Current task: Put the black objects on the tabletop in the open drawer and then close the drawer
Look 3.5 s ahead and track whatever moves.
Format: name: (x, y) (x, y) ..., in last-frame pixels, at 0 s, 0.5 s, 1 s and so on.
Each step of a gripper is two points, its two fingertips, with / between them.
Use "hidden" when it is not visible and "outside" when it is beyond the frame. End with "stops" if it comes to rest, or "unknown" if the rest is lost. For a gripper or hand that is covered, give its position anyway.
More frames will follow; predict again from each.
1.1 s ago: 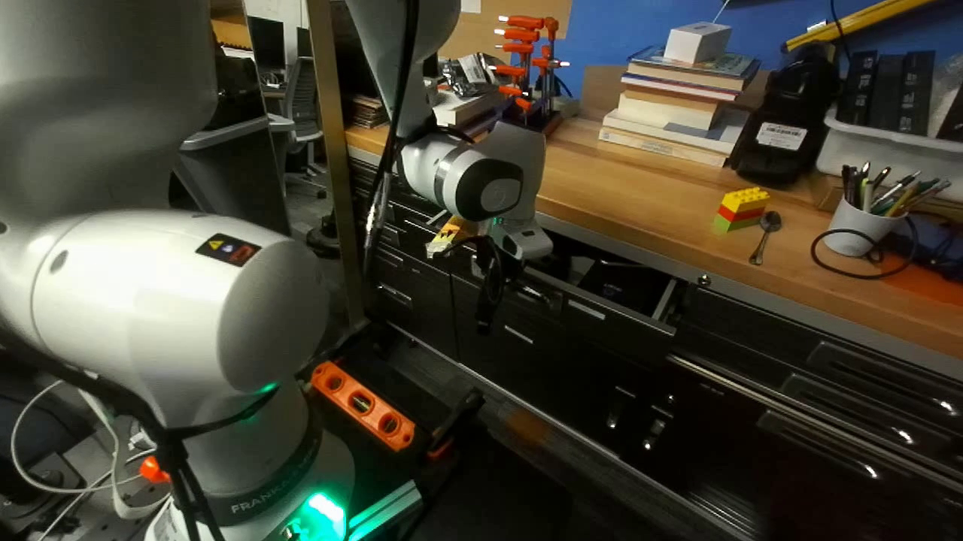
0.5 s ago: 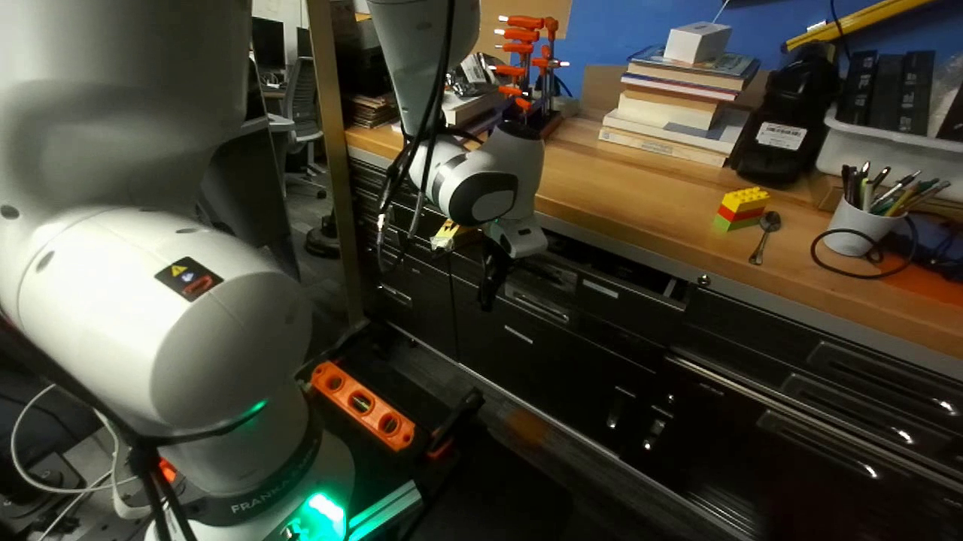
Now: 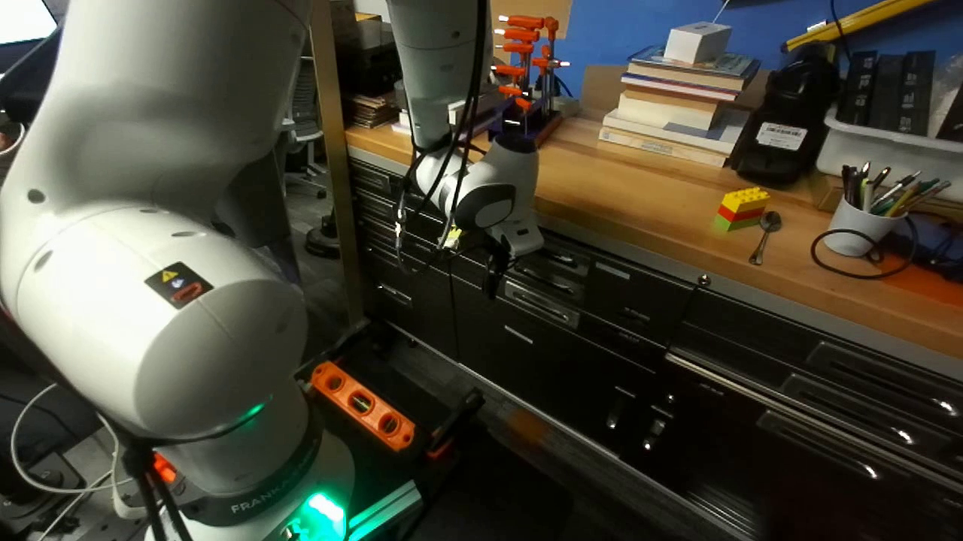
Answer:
gripper: (490, 296)/(501, 269) (498, 302)/(505, 275) (529, 331)/(524, 304) (559, 326)/(535, 298) (583, 294)/(540, 271) (593, 256)/(533, 230) (578, 234)/(504, 199) (566, 241)/(490, 203)

